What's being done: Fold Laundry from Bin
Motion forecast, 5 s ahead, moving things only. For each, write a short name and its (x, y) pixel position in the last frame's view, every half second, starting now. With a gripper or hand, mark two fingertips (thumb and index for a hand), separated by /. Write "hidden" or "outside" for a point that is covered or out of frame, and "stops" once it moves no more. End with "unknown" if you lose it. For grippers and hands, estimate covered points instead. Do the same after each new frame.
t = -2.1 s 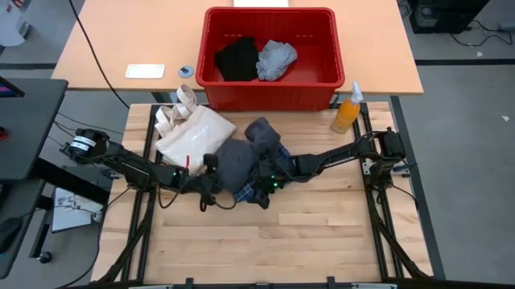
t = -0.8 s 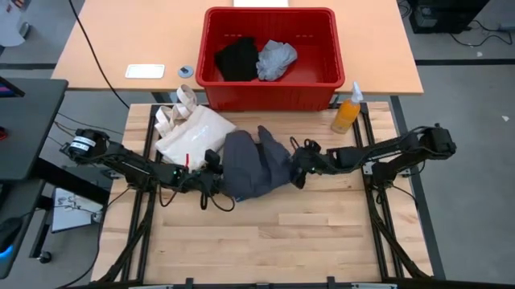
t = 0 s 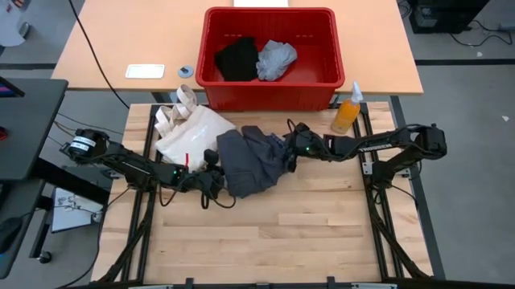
dark gray trousers: (250, 161) (253, 162) (254, 162) (254, 162) (254, 163) (254, 165) (254, 168) (255, 170) (255, 173) (255, 175) (256, 177)
robot's left gripper: (230, 168)/(229, 169) (229, 168)/(230, 172) (224, 176)/(229, 188) (225, 177)/(230, 184) (226, 164)/(232, 169) (230, 163)/(231, 164) (226, 178)/(226, 178) (227, 184)/(228, 186) (223, 191)/(228, 199) (228, 185)/(231, 194) (236, 184)/(240, 192)
robot's right gripper: (275, 153)/(282, 137) (286, 156)/(295, 143) (298, 158)/(309, 147) (281, 146)/(292, 135) (259, 156)/(269, 142) (263, 154)/(265, 151) (283, 154)/(285, 153) (286, 153)/(289, 151) (287, 150)/(292, 145) (268, 146)/(272, 140) (248, 164)/(251, 157)

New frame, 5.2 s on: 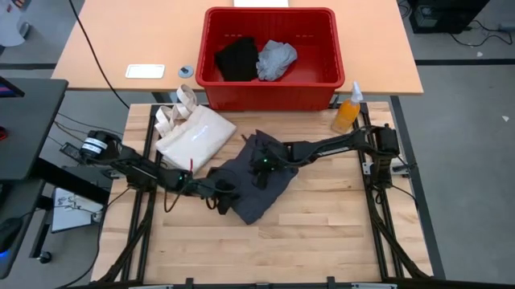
robot's left gripper: (235, 189)/(239, 197) (235, 193)/(238, 201) (239, 194)/(241, 202) (238, 183)/(238, 193) (236, 147)/(236, 153) (245, 134)/(247, 141) (249, 95)/(253, 101) (260, 64)/(265, 67) (260, 46)/(266, 50) (256, 40)/(261, 43) (254, 55)/(258, 57)
robot's right gripper: (249, 170)/(252, 163) (270, 138)/(274, 131) (280, 108)/(285, 101) (299, 107)/(302, 102) (291, 112)/(295, 108) (282, 114)/(284, 110) (280, 113)/(282, 109) (281, 109)/(284, 104) (298, 99)/(303, 94) (307, 75)/(314, 72) (296, 54)/(302, 52)

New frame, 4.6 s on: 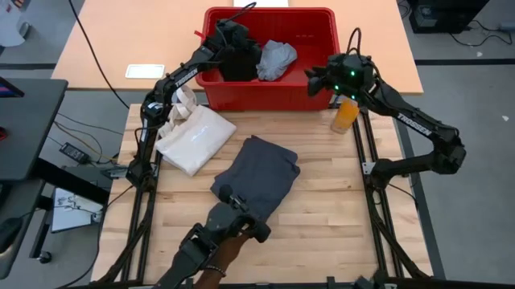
light blue garment: (275, 60) (275, 60) (275, 60) (277, 65) (278, 71) (278, 71) (277, 71) (275, 69) (276, 68) (284, 63) (298, 83)
red plastic bin: (270, 58) (270, 58) (270, 58) (271, 62) (271, 68) stops
hand on the left: (231, 230)/(250, 230) (230, 233)/(248, 235) (229, 236)/(246, 239) (229, 233)/(247, 237) (230, 230)/(249, 233) (224, 232)/(244, 236) (218, 236)/(238, 244) (210, 241)/(230, 251) (198, 245)/(218, 255) (203, 252)/(221, 264) (212, 271)/(228, 281)
hand on the right: outside outside (311, 240)/(333, 220) (307, 244)/(328, 223) (302, 248)/(323, 226) (299, 245)/(318, 221) (301, 243)/(314, 216) (299, 240)/(314, 212) (299, 237)/(315, 214) (315, 258)/(336, 229) outside
robot's left gripper: (256, 41)/(261, 45) (252, 60)/(257, 63) (251, 73)/(256, 77) (254, 59)/(259, 63) (255, 55)/(260, 59) (249, 45)/(254, 50) (244, 52)/(249, 57) (241, 50)/(246, 55) (233, 38)/(238, 43) (237, 42)/(242, 46) (253, 56)/(256, 59)
robot's right gripper: (303, 71)/(310, 68) (295, 51)/(300, 49) (290, 56)/(297, 53) (281, 82)/(285, 76) (280, 69)/(286, 66) (273, 78)/(280, 73) (276, 87)/(283, 73) (271, 87)/(276, 78) (278, 71)/(279, 70) (291, 53)/(292, 51) (305, 71)/(306, 70)

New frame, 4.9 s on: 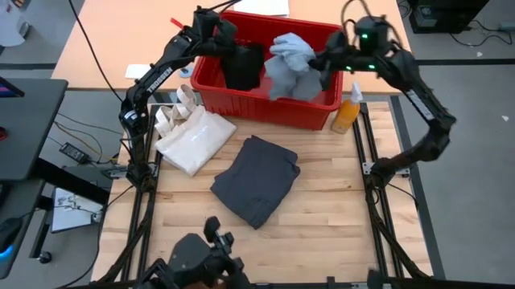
dark gray trousers: (257, 181) (257, 181) (257, 181) (257, 181) (257, 181) (257, 181) (257, 181) (257, 181) (257, 181) (244, 213) (207, 226)
light blue garment: (294, 69) (313, 138) (323, 170) (323, 172) (320, 168) (318, 164) (318, 164) (318, 164) (318, 164) (312, 164) (308, 163)
robot's left gripper: (250, 50)/(254, 53) (257, 80)/(259, 86) (263, 101)/(263, 107) (257, 142)/(256, 148) (244, 143)/(245, 149) (244, 143)/(244, 148) (244, 144)/(245, 149) (246, 151)/(246, 156) (257, 161)/(259, 167) (238, 201)/(242, 206) (200, 212)/(205, 217)
robot's right gripper: (302, 63)/(303, 61) (317, 125)/(317, 124) (319, 162)/(320, 161) (314, 162)/(318, 158) (296, 148)/(298, 141) (299, 113)/(303, 106) (288, 120)/(292, 114) (289, 143)/(295, 140) (301, 158)/(307, 152) (324, 171)/(326, 163) (325, 177)/(326, 168)

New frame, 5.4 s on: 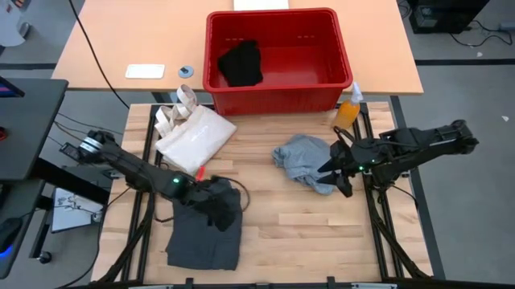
light blue garment: (307, 163) (307, 163) (306, 163) (305, 164) (307, 169) (284, 185) (285, 158) (292, 165) (307, 157) stops
robot's left gripper: (231, 205)/(235, 211) (247, 211)/(251, 216) (246, 211)/(249, 217) (269, 179)/(273, 185) (269, 161)/(273, 167) (276, 169)/(279, 176) (277, 178)/(279, 185) (268, 175)/(271, 182) (285, 155)/(290, 160) (289, 142)/(296, 156) (295, 137)/(301, 146)
robot's right gripper: (317, 182)/(318, 173) (310, 183)/(312, 173) (319, 178)/(321, 168) (312, 182)/(315, 173) (309, 183)/(309, 183) (292, 153)/(293, 153) (287, 138)/(287, 138) (306, 127)/(306, 127) (326, 109)/(326, 109) (330, 106)/(330, 106) (322, 112)/(322, 112)

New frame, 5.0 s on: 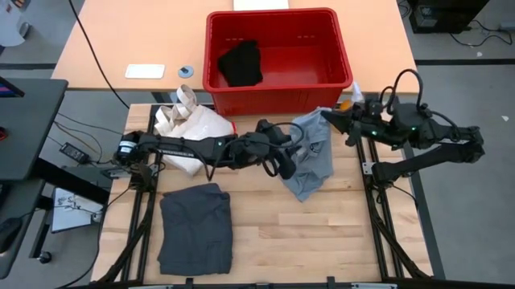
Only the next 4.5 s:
light blue garment: (307, 155) (299, 165) (292, 174) (291, 176) (288, 182) (285, 182) (298, 176) (305, 171) (311, 171) (314, 170)
robot's left gripper: (295, 137)/(301, 146) (290, 142)/(290, 143) (281, 168)/(281, 168) (284, 172)/(284, 172) (282, 184)/(281, 184) (282, 177)/(282, 178) (287, 151)/(287, 159) (288, 170)/(290, 180) (292, 177)/(293, 186) (285, 172)/(286, 181)
robot's right gripper: (322, 112)/(322, 112) (327, 160)/(328, 153) (317, 172)/(314, 160) (291, 170)/(287, 158) (287, 192)/(272, 178) (284, 191)/(283, 190) (310, 166)/(310, 165) (330, 152)/(330, 152) (336, 153)/(336, 152) (337, 155)/(337, 154)

